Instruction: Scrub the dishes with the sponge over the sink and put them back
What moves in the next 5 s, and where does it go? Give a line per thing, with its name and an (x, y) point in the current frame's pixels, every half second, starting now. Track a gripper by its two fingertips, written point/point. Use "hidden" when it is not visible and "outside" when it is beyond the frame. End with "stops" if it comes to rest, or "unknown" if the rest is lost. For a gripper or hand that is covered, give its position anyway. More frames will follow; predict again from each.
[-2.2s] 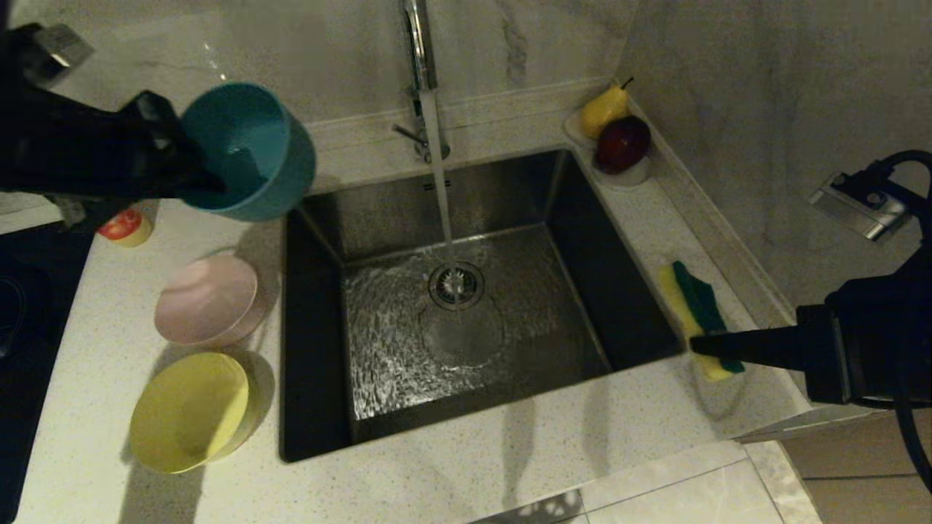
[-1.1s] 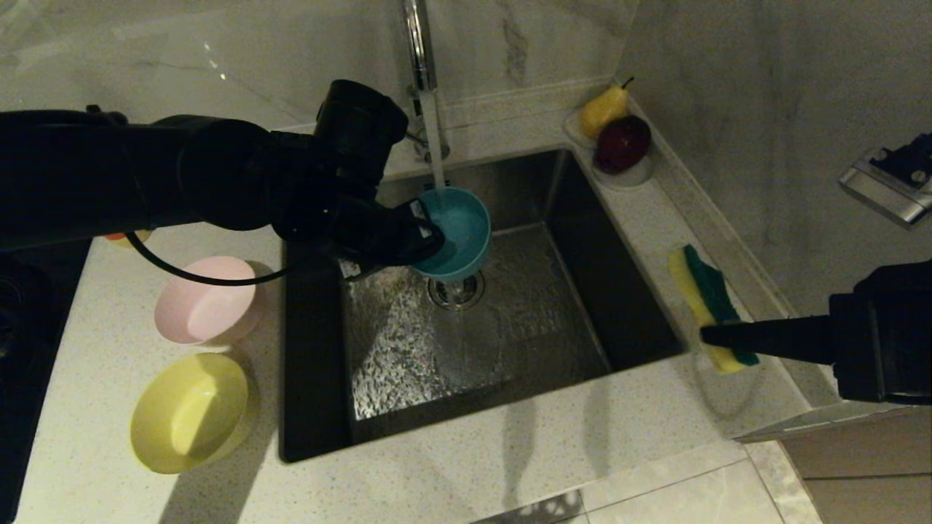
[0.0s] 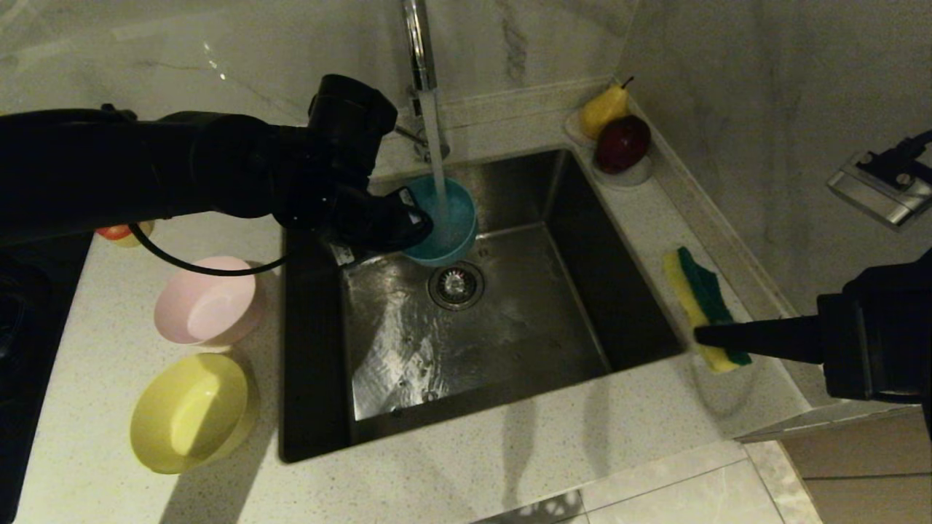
teal bowl: (433, 220) (402, 205) (354, 138) (315, 76) (280, 36) (257, 44) (283, 226) (333, 290) (395, 266) (428, 265) (440, 276)
yellow and green sponge: (706, 310) (712, 315) (712, 319) (709, 321) (706, 325) (703, 332) (721, 327) (687, 317) (598, 312) (529, 302) (496, 291)
robot's left gripper: (410, 236)/(411, 235) (377, 219)/(379, 219) (326, 142)/(328, 142) (274, 43)/(277, 43) outside outside (268, 222)/(271, 222) (315, 280)/(317, 280) (364, 230)/(367, 231) (402, 241)/(405, 242) (410, 244)/(412, 244)
robot's right gripper: (704, 316)/(705, 316) (710, 321)/(711, 321) (710, 326)/(711, 326) (706, 329)/(707, 329) (702, 330)/(703, 330) (701, 339)/(702, 339) (726, 329)/(726, 329) (696, 331)/(695, 332) (604, 312)/(604, 312) (520, 302)/(521, 303) (487, 294)/(488, 294)

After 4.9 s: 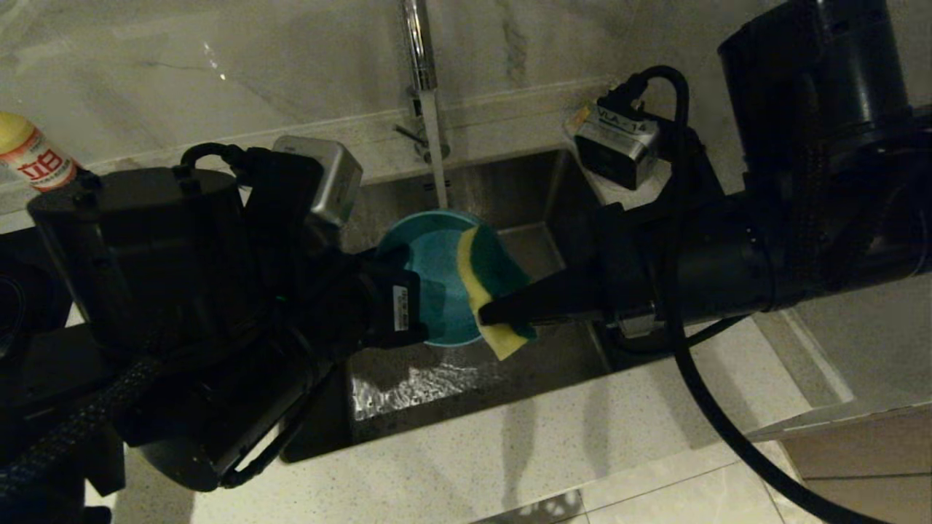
teal bowl: (438, 278) (443, 269) (448, 260) (448, 255) (444, 254) (444, 249) (442, 249) (440, 249) (439, 244) (440, 240) (438, 250)
yellow and green sponge: (495, 291) (500, 291) (504, 291) (500, 282) (485, 265) (472, 265) (475, 263) (477, 262) (470, 273) (454, 279) (464, 245)
robot's left gripper: (408, 245)/(411, 246) (416, 237)/(419, 237) (420, 231)/(422, 232) (408, 220)/(411, 221) (409, 223)/(411, 224) (408, 217)/(411, 217) (408, 222)/(410, 222) (403, 227)/(406, 227) (403, 215)/(405, 215) (403, 207)/(405, 208) (402, 224)/(404, 225)
robot's right gripper: (491, 296)/(492, 296) (499, 287)/(500, 288) (522, 288)/(523, 289) (493, 293)/(494, 293) (485, 263)/(486, 264) (470, 274)/(471, 274) (447, 277)/(449, 277) (457, 238)/(458, 239) (480, 277)/(482, 277) (442, 290)/(444, 290) (458, 231)/(460, 232)

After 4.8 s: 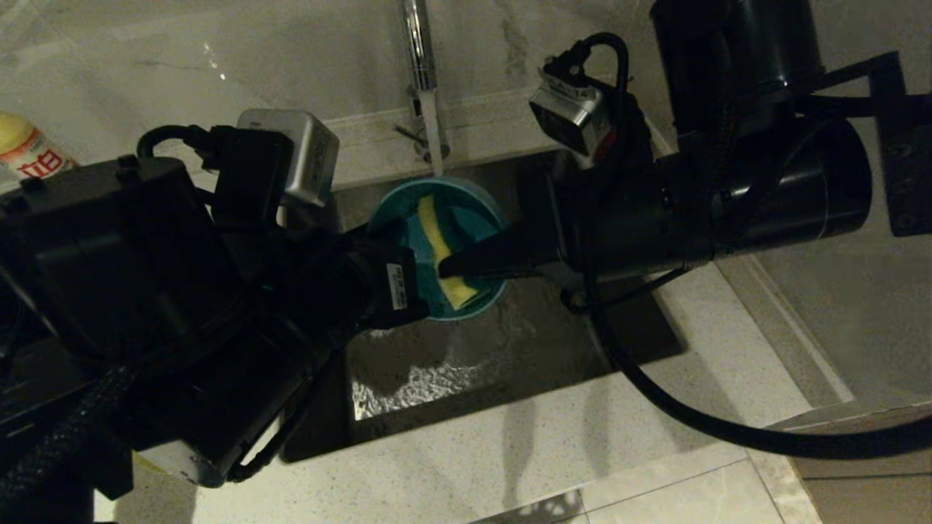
teal bowl: (438, 249) (438, 249) (440, 236) (440, 240) (435, 246) (425, 253) (429, 247) (429, 236) (427, 227) (421, 222) (407, 210)
yellow and green sponge: (454, 252) (477, 239) (475, 282) (481, 252) (524, 206) (650, 158) (744, 195) (766, 205) (780, 210) (784, 209) (789, 213)
robot's left gripper: (402, 219)/(404, 219) (401, 220)/(403, 220) (401, 208)/(403, 208) (402, 209)/(405, 210) (402, 218)/(405, 218) (384, 240)/(386, 240) (407, 235)/(408, 234) stops
robot's right gripper: (447, 251)/(449, 252) (484, 223)/(485, 224) (479, 285)/(480, 286) (445, 273)/(447, 273) (523, 193)/(524, 194) (680, 119)/(679, 122) (755, 225)/(754, 226) (782, 220)/(782, 221) (791, 207)/(790, 208) (789, 213)/(789, 214) (800, 216)/(800, 217)

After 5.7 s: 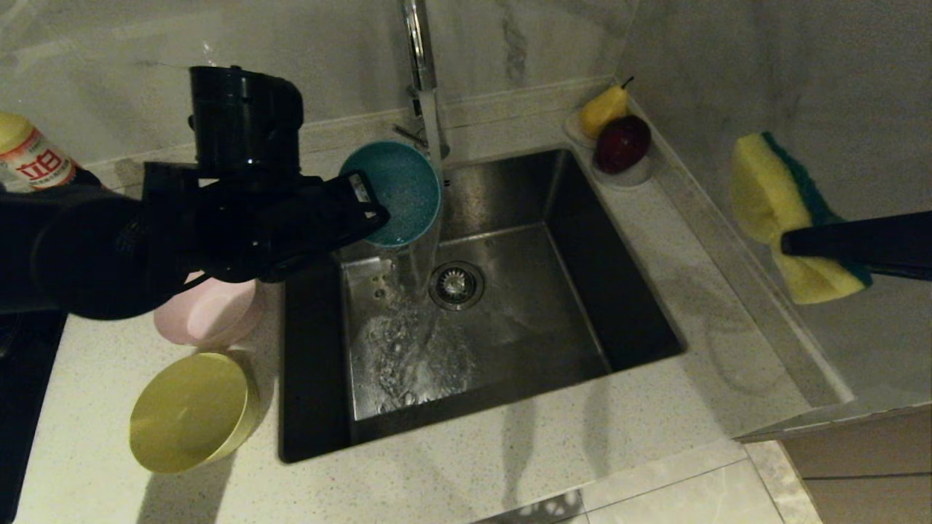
teal bowl: (389, 195) (334, 123) (289, 95) (278, 106) (293, 170) (192, 139) (64, 167) (32, 213) (0, 259) (0, 283) (0, 298)
yellow and green sponge: (797, 218) (784, 222) (773, 223) (771, 223) (795, 240) (802, 260) (789, 275) (779, 285) (769, 294) (762, 303) (762, 309)
robot's left gripper: (363, 199)/(365, 198) (303, 112)/(305, 111) (239, 74)/(242, 73) (232, 84)/(234, 84) (258, 159)/(261, 159) (168, 171)/(171, 170) (27, 205)/(29, 203) outside outside outside outside
robot's right gripper: (806, 218)/(805, 219) (793, 223)/(792, 224) (773, 221)/(773, 222) (772, 223)/(772, 224) (802, 239)/(802, 240) (807, 261)/(806, 262) (791, 276)/(791, 276) (784, 282)/(784, 282) (769, 296)/(769, 296) (761, 306)/(761, 306) (763, 312)/(763, 312)

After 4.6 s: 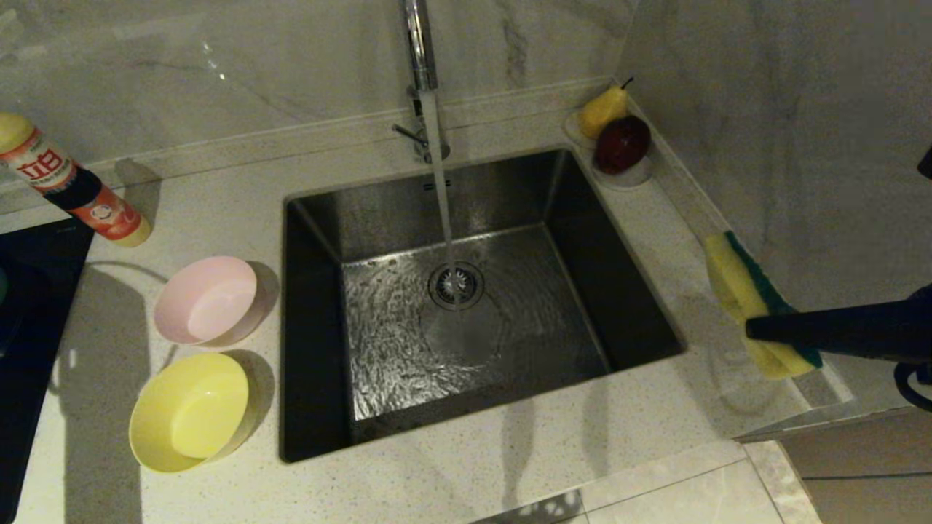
yellow and green sponge: (760, 304) (762, 311) (762, 313) (764, 310) (773, 304) (786, 294) (786, 290) (774, 291) (764, 291) stops
robot's left gripper: outside outside outside outside outside (31, 292)/(39, 288) (68, 351)/(129, 322) (98, 350)/(174, 317) (110, 352)/(190, 314) (112, 346)/(193, 306) (122, 346)/(186, 314)
robot's right gripper: (761, 306)/(761, 306) (763, 314)/(763, 314) (763, 315)/(763, 316) (765, 310)/(765, 311) (780, 308)/(779, 308) (796, 289)/(796, 290) (774, 288)/(774, 288) (761, 291)/(762, 291) stops

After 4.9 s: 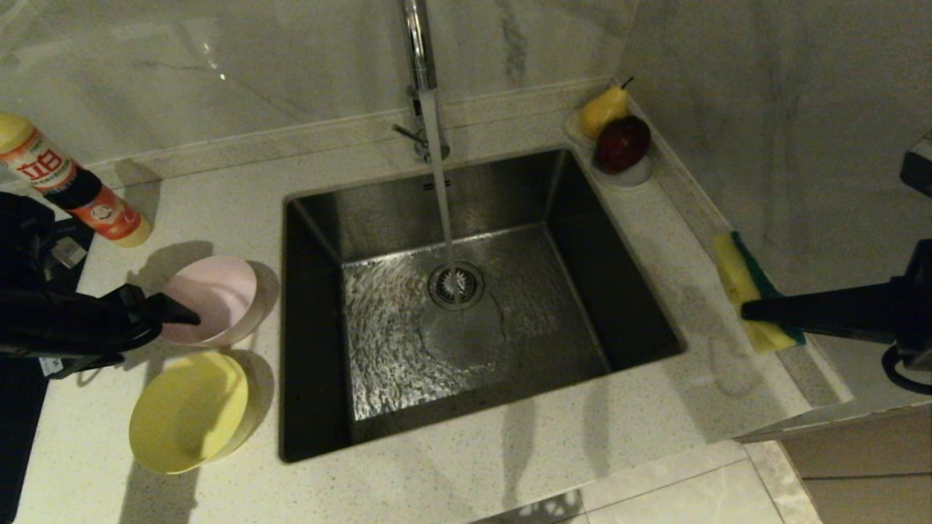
pink bowl: (210, 301) (196, 307) (182, 279) (206, 227) (256, 176) (377, 195) (432, 211) (436, 213) (397, 179) (358, 145) (335, 125)
yellow and green sponge: (756, 291) (767, 292) (775, 289) (779, 292) (782, 300) (791, 300) (799, 301) (803, 303) (800, 312) (797, 321) (795, 326)
robot's left gripper: (116, 351)/(194, 312) (140, 332)/(165, 319) (148, 310)/(149, 310) (121, 224)/(122, 224) (224, 190)/(225, 189) (358, 201)/(359, 200) (410, 219)/(411, 218) (410, 223)/(411, 222) (360, 197)/(361, 196) (307, 158)/(308, 158) (265, 74)/(267, 74)
robot's right gripper: (754, 292)/(754, 292) (764, 293)/(765, 293) (774, 286)/(775, 287) (775, 291)/(776, 292) (780, 300)/(780, 300) (795, 300)/(795, 300) (798, 304)/(797, 304) (808, 302)/(807, 302) (806, 316)/(805, 316) (804, 325)/(804, 325) (791, 328)/(791, 328)

